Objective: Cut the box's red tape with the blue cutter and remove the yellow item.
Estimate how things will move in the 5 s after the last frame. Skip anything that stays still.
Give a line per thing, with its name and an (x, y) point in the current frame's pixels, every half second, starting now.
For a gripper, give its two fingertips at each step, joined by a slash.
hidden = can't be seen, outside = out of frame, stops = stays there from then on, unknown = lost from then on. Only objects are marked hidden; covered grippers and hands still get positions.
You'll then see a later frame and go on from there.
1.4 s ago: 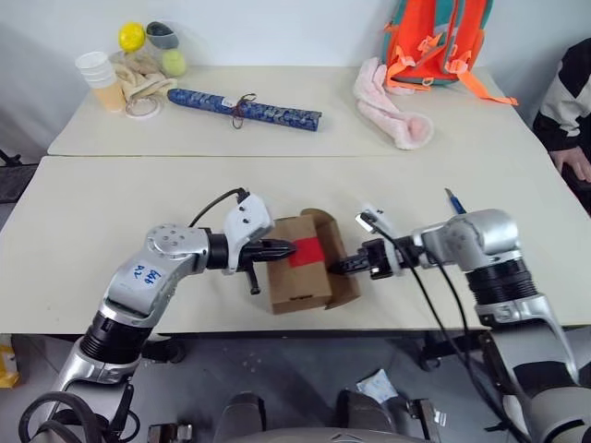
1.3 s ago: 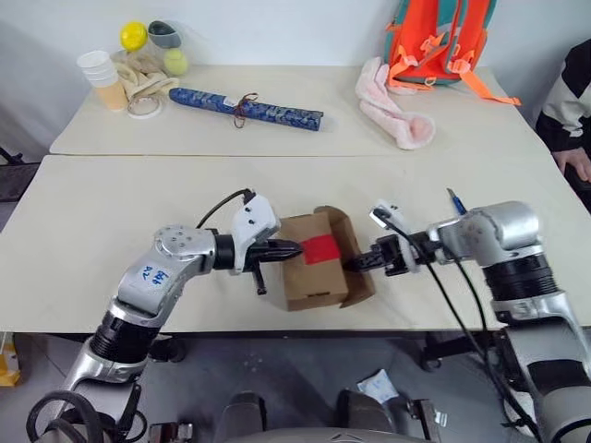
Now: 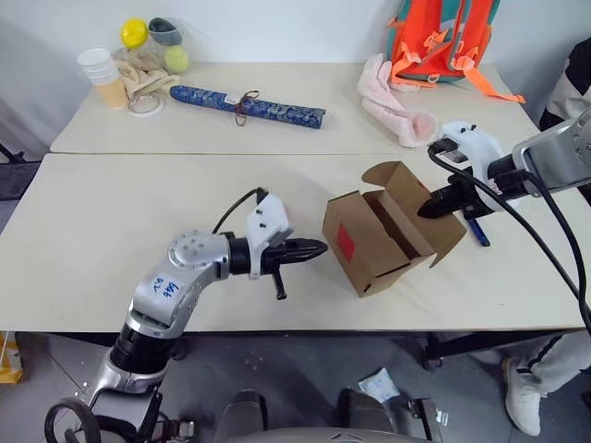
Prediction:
brown cardboard box with red tape: (391, 229) (391, 231) (384, 237) (372, 248) (367, 249) (361, 251) (358, 249) (357, 248) (356, 247) (374, 228) (390, 207)
yellow plush toy: hidden hidden hidden (331, 251) (322, 256) (312, 261) (306, 265) (304, 267) (302, 269) (325, 250) (354, 217)
left gripper: (328, 246)/(325, 248) (370, 249)/(368, 251) (335, 259)/(332, 261) (297, 264)/(292, 263) (271, 270)/(259, 256) (245, 276)/(226, 248) (251, 279)/(232, 247) (279, 279)/(265, 243) (307, 280)/(297, 239) (330, 255)/(324, 230) (358, 212)/(351, 199)
right gripper: (417, 213)/(420, 216) (416, 217)/(419, 220) (421, 224)/(424, 226) (416, 234)/(419, 237) (404, 231)/(408, 234) (393, 229)/(397, 232) (398, 228)/(409, 210) (399, 246)/(405, 207) (401, 263)/(401, 205) (399, 263)/(402, 205) (397, 259)/(404, 203)

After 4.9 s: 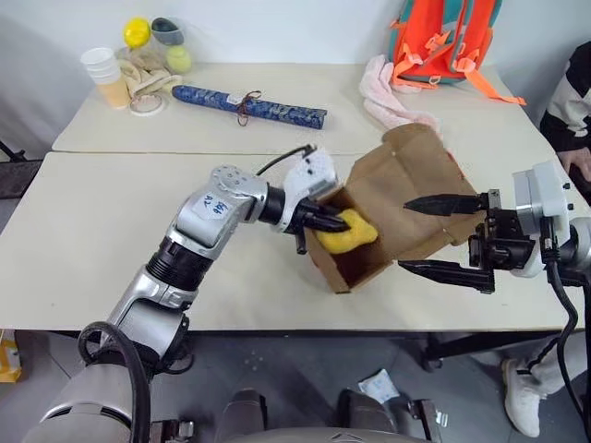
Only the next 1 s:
brown cardboard box with red tape: (392, 209) (361, 202) (353, 199)
yellow plush toy: (346, 232) (323, 167) (169, 207)
left gripper: (351, 227)/(344, 214) (322, 159)/(314, 158) (170, 199)/(161, 203)
right gripper: (398, 263)/(404, 206) (392, 248)/(403, 195) (350, 258)/(358, 202)

